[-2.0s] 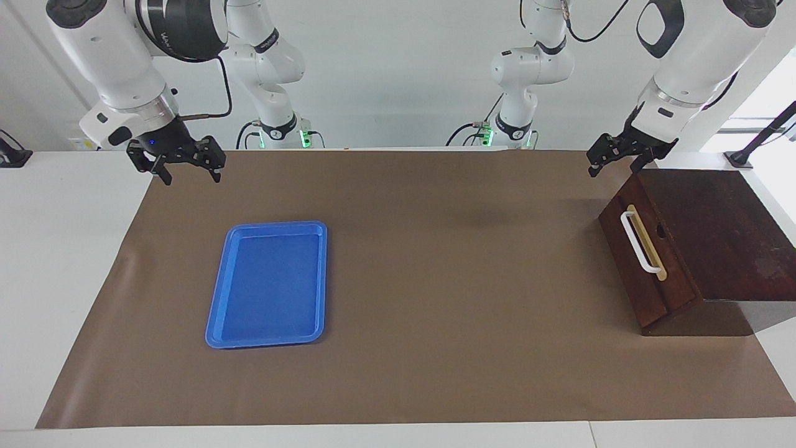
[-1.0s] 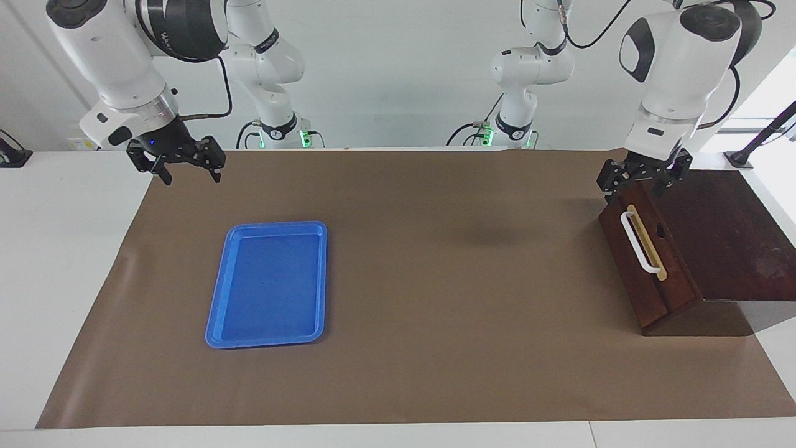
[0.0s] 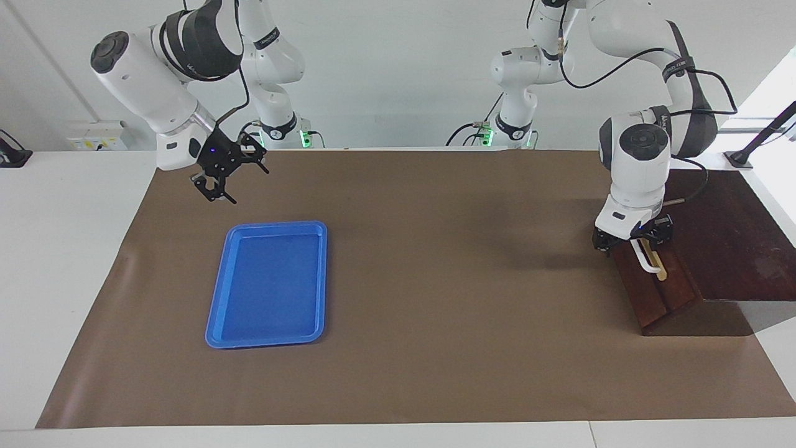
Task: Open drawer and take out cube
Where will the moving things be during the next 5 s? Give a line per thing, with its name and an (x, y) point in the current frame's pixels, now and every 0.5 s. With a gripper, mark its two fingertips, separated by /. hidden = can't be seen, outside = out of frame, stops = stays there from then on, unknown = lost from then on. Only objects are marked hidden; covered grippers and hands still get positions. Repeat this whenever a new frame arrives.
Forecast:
yellow cube: hidden hidden (642, 235) (629, 236) (618, 237) (612, 238) stops
wooden drawer with white handle: (688, 246) (677, 247) (651, 249) (639, 251) (628, 251) stops
robot's left gripper: (611, 253)/(653, 247) (596, 259)/(636, 253) (557, 261)/(596, 256) (543, 261)/(581, 255) (538, 261)/(575, 255) (531, 261)/(568, 254) (530, 254)/(567, 245) (593, 233)/(624, 215) (632, 236)/(644, 210) (631, 249)/(635, 223) (622, 257)/(627, 230)
robot's right gripper: (237, 201)/(266, 174) (275, 224)/(289, 190) (329, 222)/(333, 187) (378, 216)/(374, 183) (421, 224)/(413, 196) (450, 223)/(439, 195) (467, 235)/(455, 207) (468, 236)/(456, 208) stops

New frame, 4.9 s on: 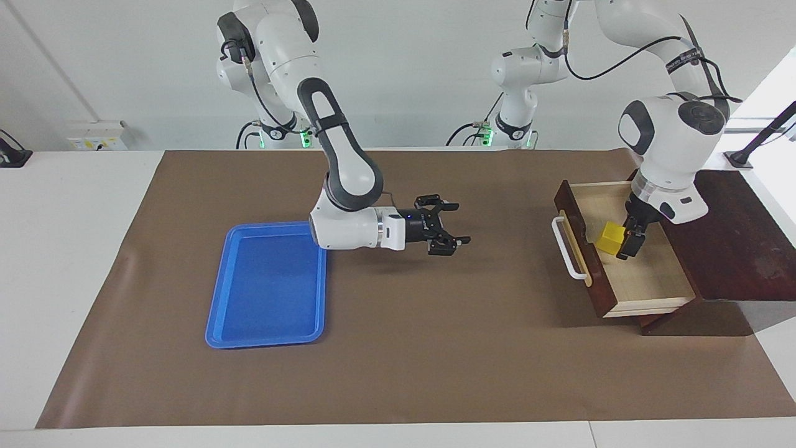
yellow cube: (611, 238) (610, 238) (614, 234) (614, 205) (555, 218) (512, 223) (500, 222) (486, 218) stops
robot's left gripper: (623, 257)/(628, 230) (622, 254)/(625, 237) (627, 247)/(629, 231) (623, 216)/(624, 198) (572, 229)/(563, 210) (529, 234)/(520, 216) (512, 232)/(503, 215) stops
robot's right gripper: (470, 239)/(460, 209) (471, 243)/(462, 212) (472, 242)/(462, 211) (473, 243)/(463, 212) (476, 243)/(467, 211) (490, 235)/(479, 204) (492, 235)/(482, 204) (491, 242)/(482, 211) (492, 242)/(483, 210) (496, 237)/(488, 211) (497, 232)/(491, 213)

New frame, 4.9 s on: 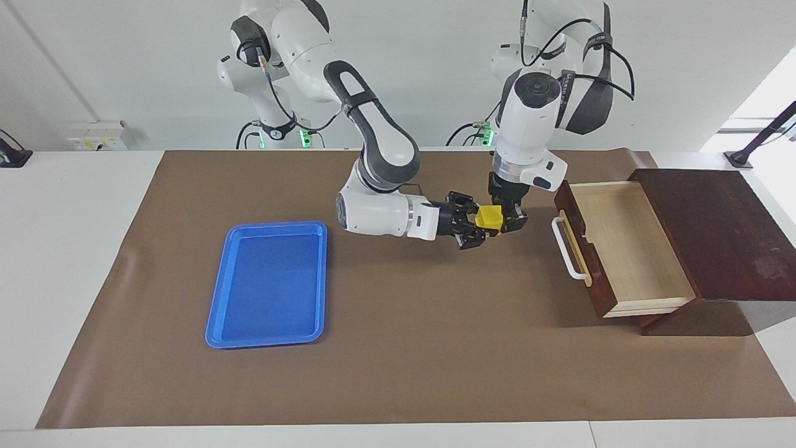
yellow cube: (489, 218) (489, 220) (484, 226) (459, 234) (372, 262) (299, 283) (294, 294) (296, 302) (295, 310) stops
wooden drawer with white handle: (624, 251) (624, 251) (624, 251) (624, 251) (625, 251) (666, 247) (680, 246) (688, 246) stops
robot's left gripper: (506, 231)/(497, 214) (507, 232)/(496, 212) (537, 240)/(523, 211) (565, 251)/(552, 221) (587, 253)/(574, 223) (629, 248)/(615, 219) (659, 246)/(644, 216) (663, 235)/(653, 205) (602, 207)/(624, 185) (596, 187)/(630, 177) (595, 183)/(633, 179)
robot's right gripper: (497, 232)/(491, 213) (496, 233)/(490, 215) (491, 239)/(485, 220) (427, 260)/(422, 240) (349, 286)/(347, 265) (300, 297)/(300, 278) (300, 310)/(301, 290) (300, 321)/(302, 301) (298, 325)/(301, 295) (297, 325)/(301, 291) (287, 306)/(295, 267)

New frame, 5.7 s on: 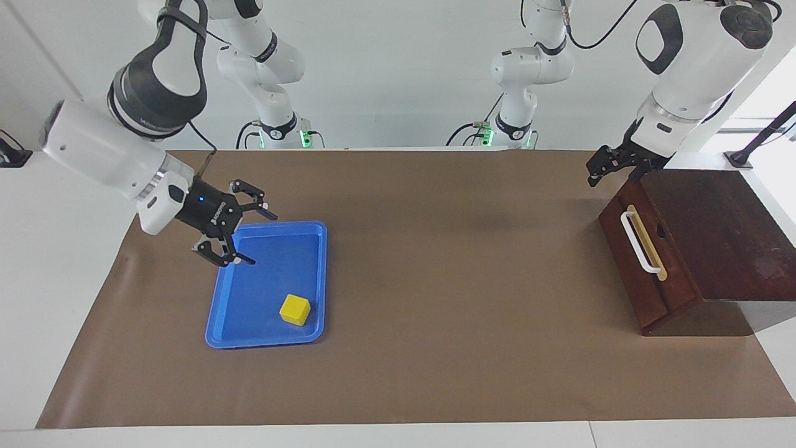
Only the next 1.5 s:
robot's right gripper: (243, 247)/(267, 207) (212, 181)/(249, 150) (178, 145)/(226, 136) (174, 177)/(220, 173)

